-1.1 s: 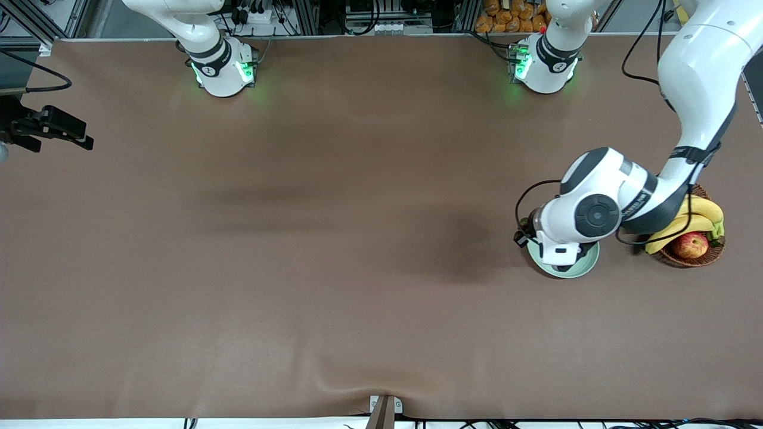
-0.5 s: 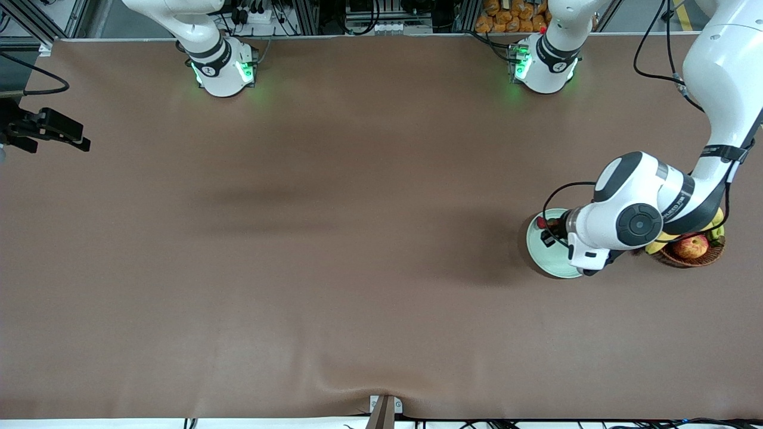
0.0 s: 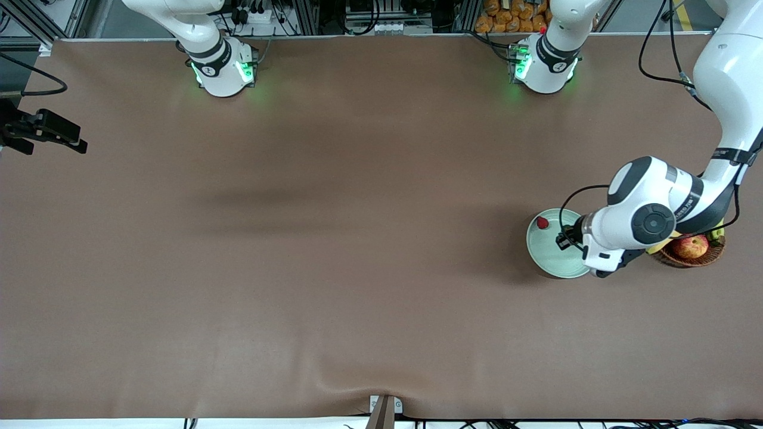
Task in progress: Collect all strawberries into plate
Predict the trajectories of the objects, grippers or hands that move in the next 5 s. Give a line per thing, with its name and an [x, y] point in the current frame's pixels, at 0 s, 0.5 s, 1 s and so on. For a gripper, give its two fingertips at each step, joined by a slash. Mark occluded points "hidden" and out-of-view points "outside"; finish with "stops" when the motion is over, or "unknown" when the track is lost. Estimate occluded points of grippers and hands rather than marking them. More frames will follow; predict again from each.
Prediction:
robot's left gripper: [563, 237]/[573, 230] [558, 246]/[578, 234] [557, 241]/[589, 224] [568, 219]/[606, 201] [554, 206]/[598, 193] [550, 204]/[597, 195] [588, 184]/[636, 175] [621, 163]/[669, 151] [656, 141]/[704, 129] [675, 130]/[725, 121] [677, 120]/[729, 112]

